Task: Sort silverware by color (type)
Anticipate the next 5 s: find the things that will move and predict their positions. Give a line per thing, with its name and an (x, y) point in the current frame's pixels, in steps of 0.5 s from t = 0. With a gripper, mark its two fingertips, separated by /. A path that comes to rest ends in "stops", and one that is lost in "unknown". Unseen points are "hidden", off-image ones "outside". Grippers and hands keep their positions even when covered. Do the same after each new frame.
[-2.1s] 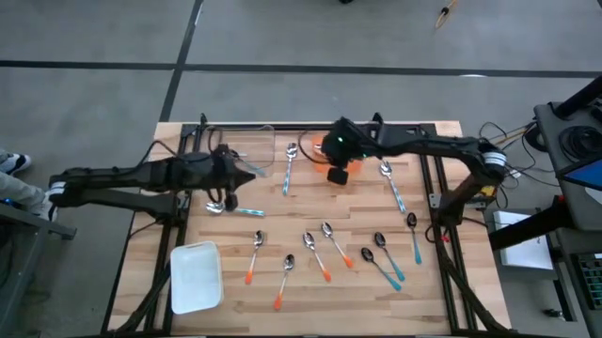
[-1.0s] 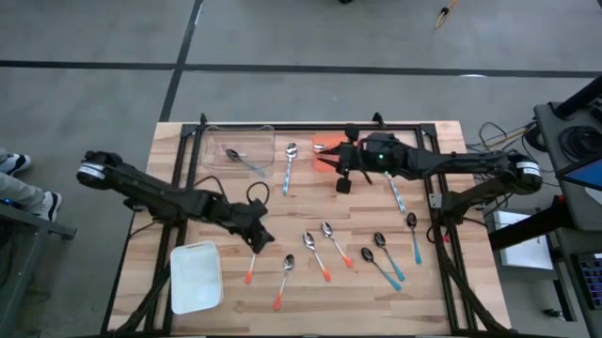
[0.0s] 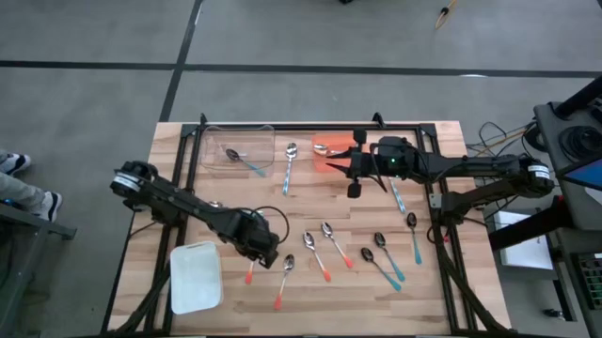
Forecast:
orange-handled spoon: (254, 256) (254, 256) (254, 256) (254, 256) (254, 256) (252, 256) (250, 256) (243, 256) (207, 271) (201, 273) (198, 275)
robot's left gripper: (256, 254)/(256, 254) (256, 248)/(258, 249) (253, 242)/(260, 247) (252, 247)/(258, 251) (255, 248)/(257, 250) (256, 249)/(258, 250) (259, 249)/(260, 249) (253, 253)/(253, 253) (212, 264)/(212, 264) (205, 264)/(205, 264) (201, 266)/(201, 266)

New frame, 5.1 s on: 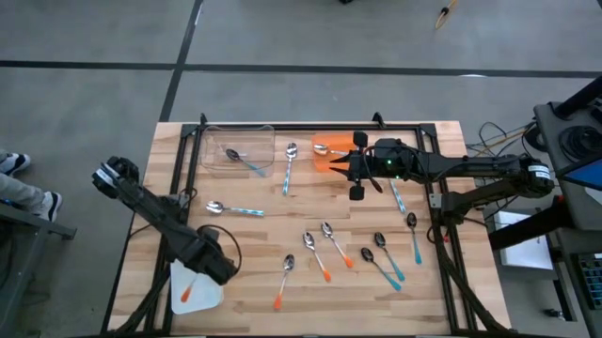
robot's left gripper: (200, 266)/(200, 266) (198, 265)/(198, 265) (199, 262)/(199, 262) (202, 265)/(202, 265) (202, 266)/(202, 266) (206, 269)/(206, 269) (205, 268)/(205, 268) (205, 270)/(207, 271) (242, 256)/(243, 257) (256, 217)/(256, 217) (278, 193)/(278, 193)

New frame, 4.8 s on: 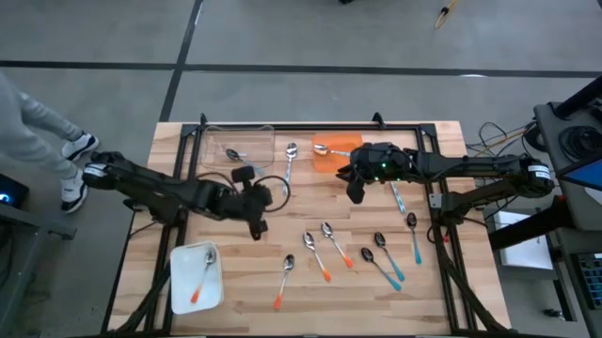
robot's left gripper: (271, 194)/(271, 194) (282, 181)/(282, 181) (275, 147)/(275, 147) (274, 148)/(274, 148) stops
robot's right gripper: (336, 176)/(337, 173) (334, 174)/(336, 171) (349, 176)/(351, 175) (363, 182)/(366, 182) (365, 175)/(368, 174) (382, 170)/(385, 168) (392, 177)/(395, 175) (389, 181)/(395, 178) (388, 187)/(396, 184) (387, 187)/(392, 185) (389, 185)/(389, 185)

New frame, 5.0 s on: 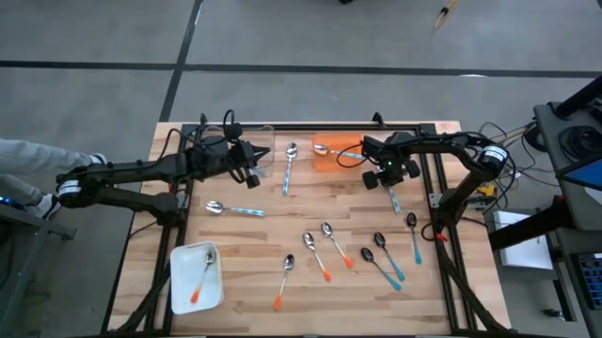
spoon with blue patterned handle: (389, 186) (394, 176) (394, 158) (377, 149) (360, 141) (345, 136) (342, 144) (340, 148) stops
robot's right gripper: (389, 185)/(389, 185) (392, 174)/(393, 174) (392, 157)/(393, 156) (371, 131)/(371, 131) (358, 137)/(359, 136) (346, 137)/(346, 137) (341, 146)/(341, 145) stops

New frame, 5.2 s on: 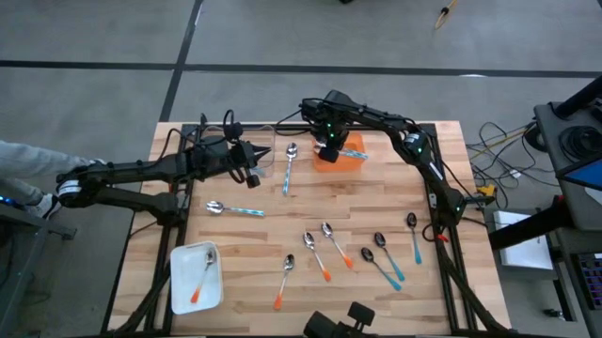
robot's left gripper: (270, 149)/(270, 149) (270, 149)/(270, 149) (270, 149)/(270, 149) (270, 149)/(270, 149) (269, 155)/(269, 155) (262, 197)/(262, 197) (264, 221)/(264, 221) (278, 231)/(278, 231) (288, 236)/(288, 236) stops
robot's right gripper: (339, 149)/(340, 148) (338, 149)/(339, 147) (334, 149)/(334, 147) (323, 160)/(324, 157) (313, 189)/(313, 187) (313, 209)/(313, 207) (320, 223)/(320, 221) (325, 226)/(324, 224) (330, 213)/(330, 211) (329, 222)/(329, 219) (324, 217)/(324, 215)

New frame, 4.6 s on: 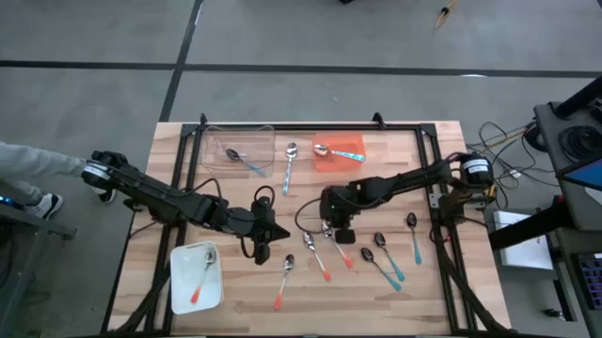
orange-handled spoon: (337, 244) (337, 244) (337, 244) (337, 244) (340, 239) (335, 231) (323, 219) (312, 207) (309, 202) (305, 204) (298, 206)
robot's left gripper: (289, 235)/(289, 235) (290, 235)/(290, 235) (290, 234)/(290, 234) (290, 234)/(290, 234) (290, 234)/(290, 234) (290, 231)/(290, 231) (292, 221)/(292, 221) (296, 215)/(296, 215) (298, 206)/(298, 206) (301, 199)/(303, 209) (303, 200)/(305, 209)
robot's right gripper: (329, 226)/(329, 223) (325, 217)/(325, 215) (327, 228)/(325, 218) (325, 230)/(324, 219) (324, 226)/(324, 223) (319, 223)/(319, 223) (305, 203)/(305, 203) (305, 189)/(305, 189) (309, 186)/(309, 186) (308, 189)/(308, 189) (302, 192)/(302, 192)

